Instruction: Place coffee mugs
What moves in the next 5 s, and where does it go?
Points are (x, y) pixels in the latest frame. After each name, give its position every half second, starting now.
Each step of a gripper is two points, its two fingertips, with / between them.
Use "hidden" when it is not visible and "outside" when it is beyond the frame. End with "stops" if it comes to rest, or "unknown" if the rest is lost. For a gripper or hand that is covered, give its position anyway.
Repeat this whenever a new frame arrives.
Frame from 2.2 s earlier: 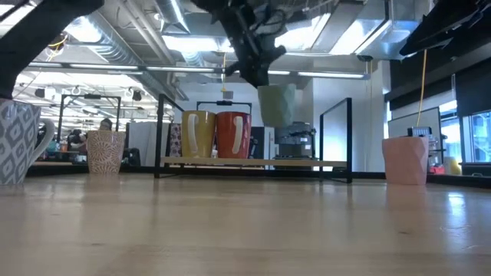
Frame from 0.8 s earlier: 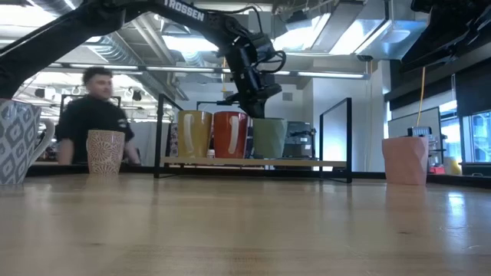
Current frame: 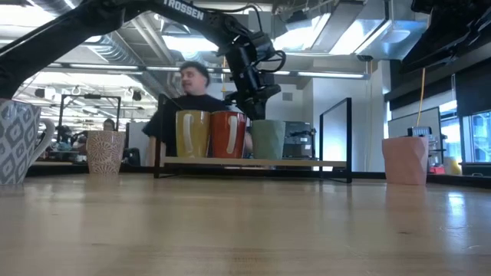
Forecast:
pink faceted mug: (406, 160) (406, 160) (406, 160) (406, 160) (406, 160) (408, 160) (411, 160) (419, 157) (413, 148) (382, 148) (350, 150)
robot's left gripper: (258, 123)/(264, 123) (271, 103)/(277, 102) (299, 53)/(304, 48) (287, 37)/(289, 30) (238, 38)/(239, 33) (234, 45)/(235, 40) (234, 45)/(235, 40) (234, 45)/(235, 40) (234, 45)/(235, 40) (235, 43)/(236, 37) (238, 37)/(239, 31)
robot's right gripper: (404, 62)/(401, 71) (404, 63)/(401, 72) (405, 60)/(402, 69) (398, 66)/(399, 74) (398, 99)/(407, 104) (398, 136)/(407, 136) (398, 150)/(402, 149) (405, 146)/(405, 146) (405, 129)/(405, 129) (379, 119)/(379, 119) (351, 128)/(350, 128)

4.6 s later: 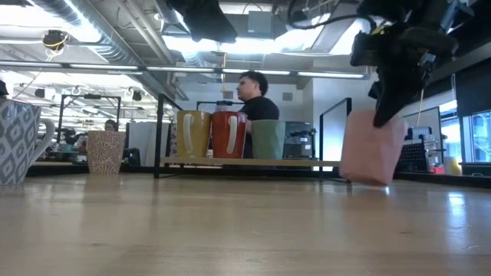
pink faceted mug: (372, 148) (344, 151) (343, 154) stops
robot's left gripper: (235, 42)/(237, 37) (238, 38)/(240, 30) (255, 57)/(259, 45) (298, 77)/(308, 66) (317, 105)/(330, 96) (318, 118)/(332, 111) (300, 77)/(311, 71) (267, 89)/(275, 86) (265, 117)/(273, 114) (264, 127)/(271, 126) (269, 129)/(273, 128)
robot's right gripper: (373, 126)/(373, 126) (347, 131)/(347, 131) (357, 120)/(351, 125) (371, 42)/(366, 53) (375, 39)/(371, 48) (383, 48)/(379, 57) (381, 49)/(378, 57) (375, 51)/(376, 58) (378, 71)/(380, 77) stops

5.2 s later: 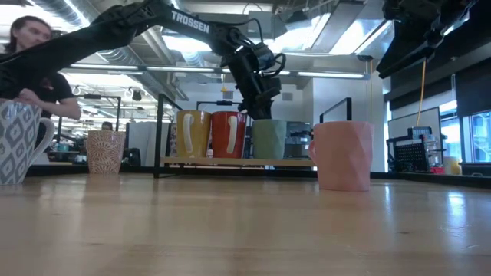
green faceted mug: (269, 140) (276, 139) (285, 119) (282, 81) (282, 91) (286, 140) (289, 150) (294, 151) (298, 152) (303, 152) (305, 147)
robot's left gripper: (270, 129)/(272, 128) (273, 128)/(273, 128) (283, 102)/(283, 102) (276, 69)/(276, 69) (273, 79)/(273, 79) (268, 120)/(269, 120) (271, 130)/(275, 130) (263, 109)/(274, 104) (262, 107)/(258, 104) (270, 139)/(261, 137) (274, 144)/(272, 143)

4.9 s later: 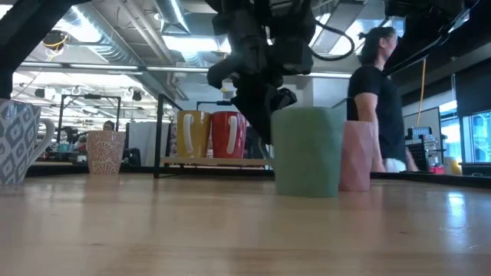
green faceted mug: (307, 152) (297, 125) (287, 99) (273, 107) (270, 115) (265, 123) (265, 130) (265, 137) stops
robot's left gripper: (275, 145)/(270, 144) (254, 130)/(252, 128) (257, 92)/(260, 91) (258, 100)/(262, 99) (258, 113)/(262, 112) (252, 123)/(256, 123) (253, 129)/(258, 128) (253, 129)/(262, 128) (261, 95)/(269, 91) (272, 102)/(277, 99) (268, 128)/(273, 127)

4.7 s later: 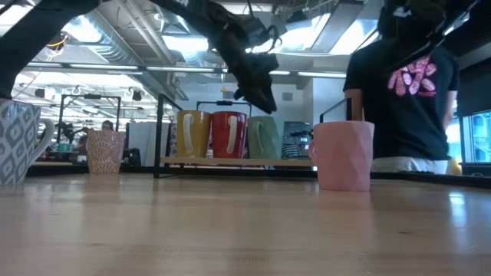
robot's left gripper: (271, 113)/(276, 111) (264, 128)/(269, 128) (266, 125)/(271, 126) (265, 121)/(270, 122) (284, 100)/(288, 96) (270, 115)/(274, 115) (267, 123)/(270, 122) (267, 120)/(270, 121) (277, 101)/(282, 100) (294, 52)/(298, 46) (228, 78)/(230, 72)
robot's right gripper: (379, 70)/(380, 74) (378, 70)/(381, 75) (378, 70)/(381, 75) (378, 70)/(381, 75) (379, 70)/(381, 75) (380, 71)/(382, 76) (381, 71)/(383, 76) (381, 71)/(383, 76) (381, 71)/(383, 76) (370, 46)/(368, 57) (351, 81)/(352, 90)

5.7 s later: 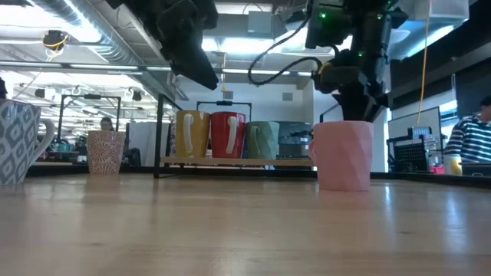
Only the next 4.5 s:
pink faceted mug: (343, 156) (341, 150) (310, 152) (291, 154) (292, 154) (291, 154) (284, 153) (279, 153) stops
robot's left gripper: (215, 88)/(216, 84) (216, 88)/(216, 84) (217, 87)/(216, 84) (216, 88)/(216, 85) (222, 130)/(222, 129) (248, 154)/(249, 154) (266, 146)/(267, 142) (232, 85)/(233, 78) (174, 57)/(173, 52) (172, 55)/(171, 51)
robot's right gripper: (347, 141)/(352, 142) (328, 129)/(327, 129) (293, 131)/(291, 130) (286, 87)/(278, 90) (346, 94)/(340, 102) (329, 133)/(331, 138) (312, 135)/(316, 135) (298, 88)/(301, 91) (273, 110)/(282, 119) (278, 138)/(284, 141)

